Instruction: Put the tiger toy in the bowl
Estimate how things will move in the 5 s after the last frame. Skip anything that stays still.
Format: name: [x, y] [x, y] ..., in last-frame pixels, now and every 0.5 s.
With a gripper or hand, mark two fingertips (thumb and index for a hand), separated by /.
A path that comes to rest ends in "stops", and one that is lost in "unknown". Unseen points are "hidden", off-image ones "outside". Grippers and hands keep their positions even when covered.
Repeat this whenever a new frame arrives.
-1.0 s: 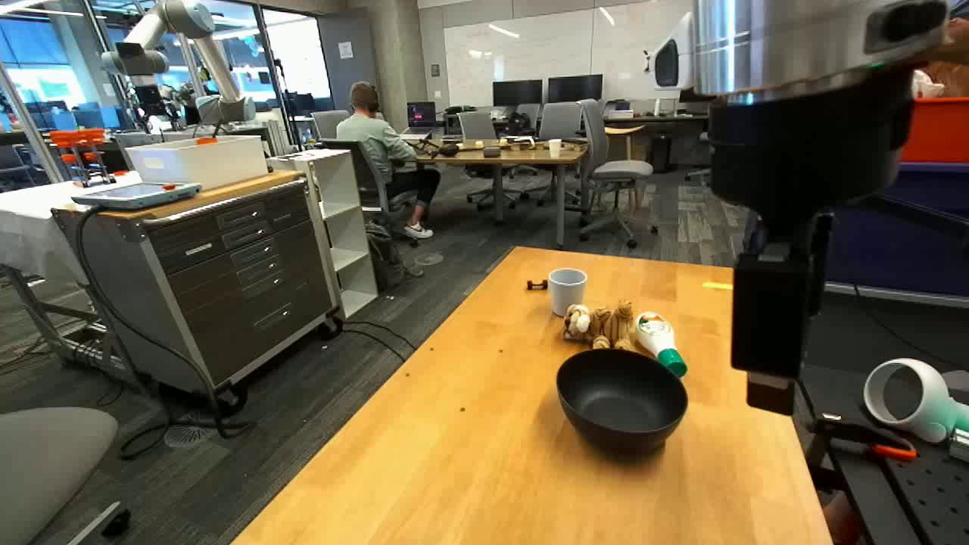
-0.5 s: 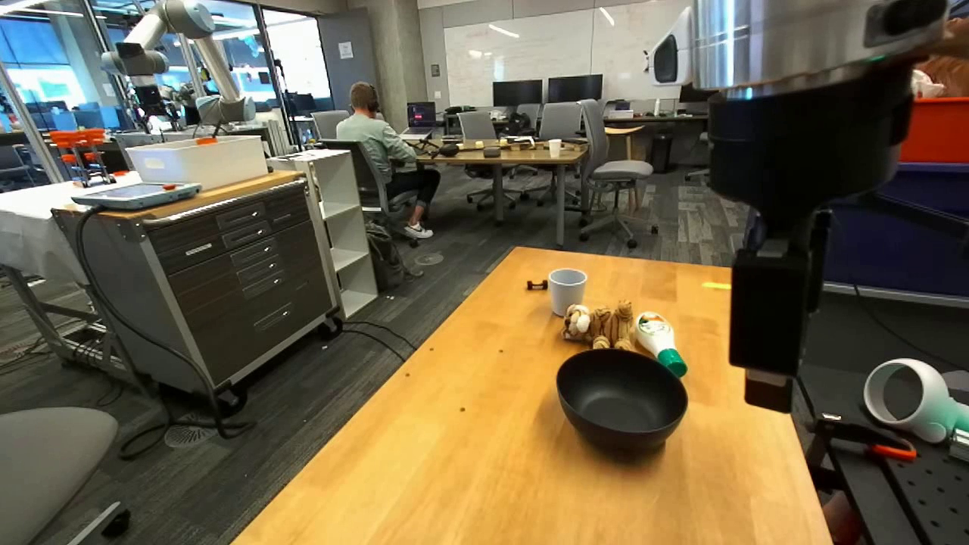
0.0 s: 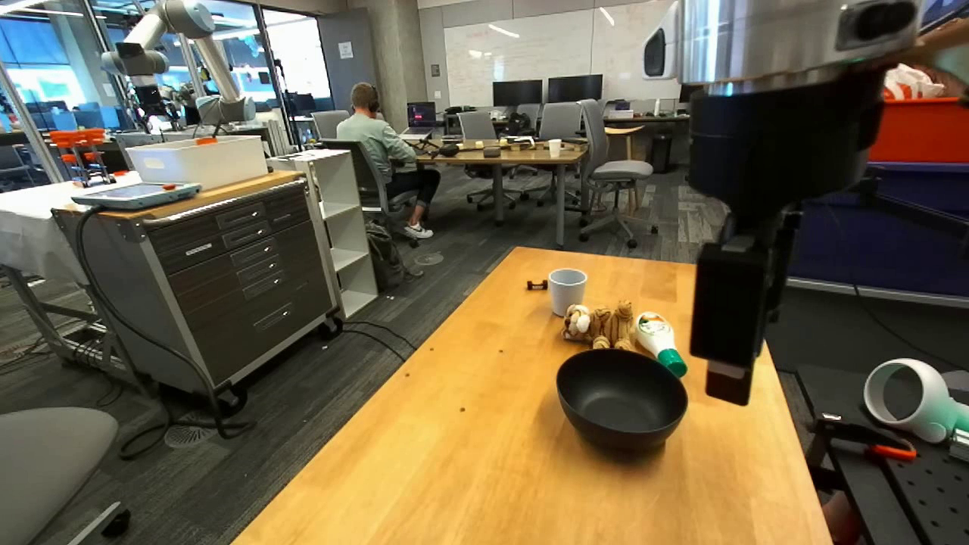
human operator hand: outside outside [956, 128]/[941, 131] [941, 149]/[920, 154] [939, 177]/[918, 181] [951, 212]/[933, 230] outside [960, 245]/[939, 251] stops
gripper: [754, 317]/[724, 390] [650, 278]/[587, 314] [608, 229]/[540, 245] [596, 213]/[535, 225] [609, 204]/[561, 219] [616, 232]/[575, 251] [619, 264]/[581, 287] [635, 281]/[600, 305] [630, 295]/[597, 320] [615, 307]/[606, 314] [612, 310]/[610, 312]

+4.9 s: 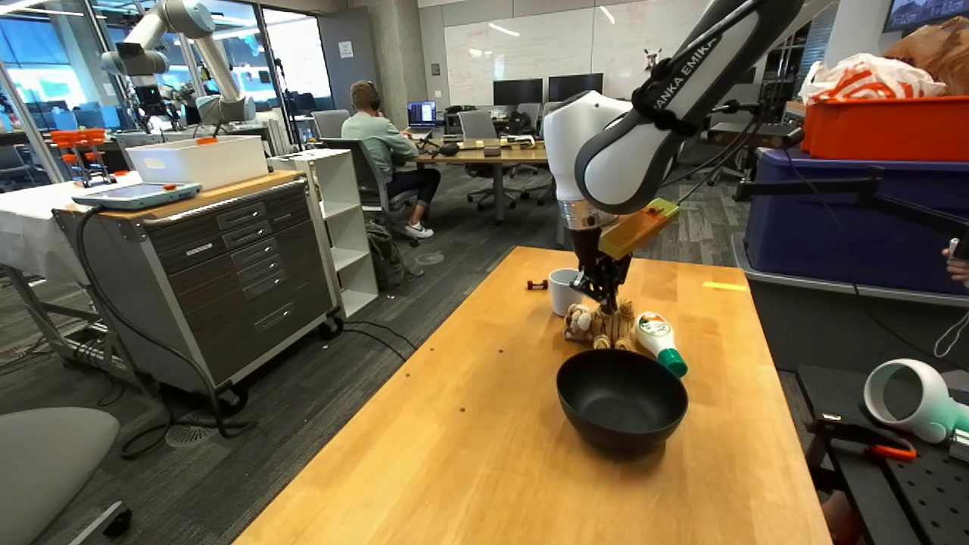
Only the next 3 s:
plush tiger toy: [601, 324] [592, 319] [594, 301] [602, 334] [611, 367] [620, 388] [622, 394]
gripper: [612, 310]/[610, 312] [604, 306]/[601, 307] [609, 276]/[607, 278] [620, 305]/[618, 307] [629, 339]/[627, 342] [634, 362]/[632, 365] [630, 356]/[620, 372]

